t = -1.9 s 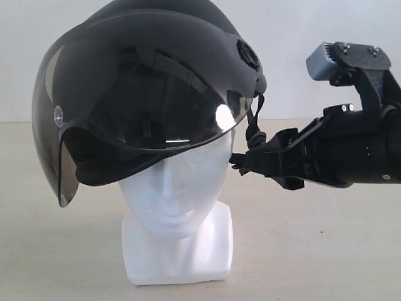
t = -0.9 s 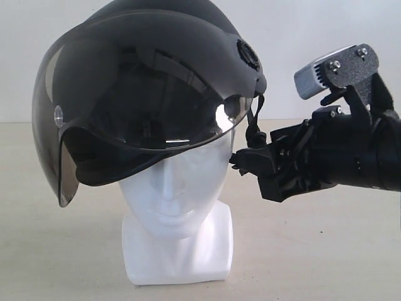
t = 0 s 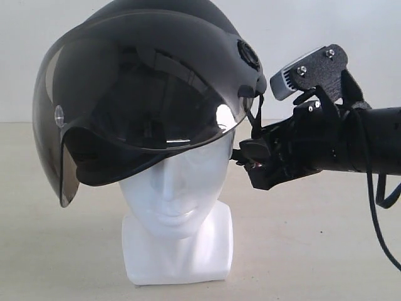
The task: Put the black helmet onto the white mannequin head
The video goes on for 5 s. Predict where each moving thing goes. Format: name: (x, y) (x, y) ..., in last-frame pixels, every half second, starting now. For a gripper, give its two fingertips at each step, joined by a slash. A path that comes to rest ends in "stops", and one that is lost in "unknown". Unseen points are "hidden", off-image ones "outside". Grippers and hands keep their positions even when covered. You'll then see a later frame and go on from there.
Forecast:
black helmet with tinted visor: (148, 95) (150, 83) (153, 82) stops
right gripper: (241, 148)/(252, 179) (256, 163)/(258, 178) (261, 168)/(264, 184) (263, 156)/(269, 169) (272, 156)/(276, 164) (294, 169)/(317, 214) (344, 53)/(352, 75) (321, 5)/(326, 18) (299, 8)/(304, 21) (276, 11)/(280, 22) (241, 4)/(244, 12)

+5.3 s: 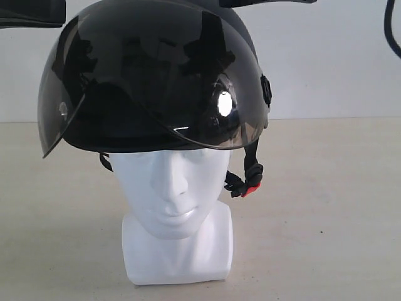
black helmet with tinted visor: (154, 82) (155, 85) (156, 88) (158, 97) (157, 98) (157, 100) (159, 113) (159, 114) (159, 114) (162, 114) (165, 113)
left gripper: (65, 11)/(63, 23) (78, 13)/(77, 24) (92, 14)/(92, 26) (96, 29)/(95, 40) (95, 31)/(94, 43) (94, 34)/(93, 45) (92, 33)/(90, 45) (93, 31)/(91, 44) (93, 30)/(91, 43) (86, 48)/(84, 60) (78, 66)/(76, 76)
right gripper: (219, 0)/(222, 5) (218, 7)/(221, 15) (217, 14)/(220, 25) (215, 23)/(218, 34) (216, 26)/(218, 39) (216, 30)/(219, 43) (210, 86)/(214, 100) (222, 126)/(227, 140) (241, 118)/(243, 130) (252, 105)/(255, 117) (264, 93)/(266, 104)

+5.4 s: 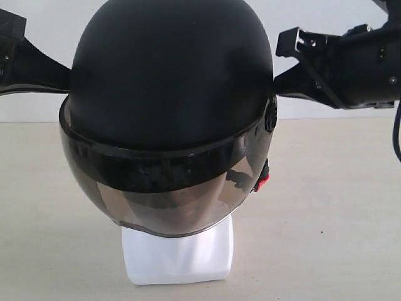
left gripper: (71, 80)/(70, 90) (72, 78)/(70, 88) (72, 76)/(70, 86) (71, 75)/(69, 85) (68, 75)/(66, 86) (65, 64)/(61, 74) (55, 38)/(52, 48) (13, 16)/(10, 28) (7, 22)/(6, 37) outside outside
right gripper: (274, 83)/(276, 93) (270, 72)/(272, 81) (267, 61)/(267, 70) (264, 56)/(265, 66) (263, 63)/(264, 73) (260, 70)/(262, 81) (254, 78)/(258, 88) (321, 33)/(322, 46) (323, 63)/(326, 78) outside outside

